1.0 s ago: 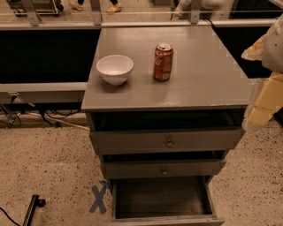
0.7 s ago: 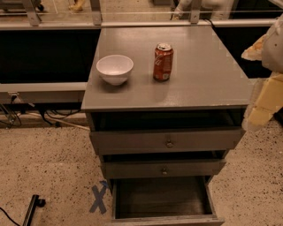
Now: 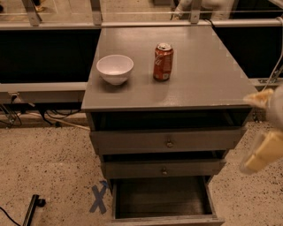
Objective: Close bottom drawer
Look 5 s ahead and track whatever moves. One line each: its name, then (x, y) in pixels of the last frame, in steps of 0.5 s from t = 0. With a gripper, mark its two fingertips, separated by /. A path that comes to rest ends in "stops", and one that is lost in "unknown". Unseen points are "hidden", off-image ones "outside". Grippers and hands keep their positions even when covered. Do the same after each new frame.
robot gripper with yellow fingers: (244, 99)/(242, 170) (239, 132)/(234, 201) (245, 140)/(235, 209) (221, 161)/(217, 221) (215, 178)/(213, 224) (212, 186)/(210, 224) (206, 189)/(205, 224) (201, 199)/(200, 224) (199, 202)/(199, 224) (195, 209)/(194, 224) outside

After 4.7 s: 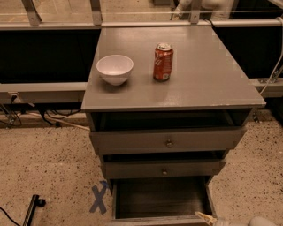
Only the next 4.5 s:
gray wooden drawer: (163, 202) (163, 202) (163, 202) (163, 202) (163, 202) (162, 197) (161, 191) (161, 184) (160, 178) (160, 176)
robot gripper with yellow fingers: (195, 213)/(194, 224) outside outside outside (184, 224)/(184, 224) (180, 221)/(180, 223) (177, 212)/(176, 214) (174, 201)/(173, 204) (172, 192)/(171, 195) (171, 190)/(171, 193)

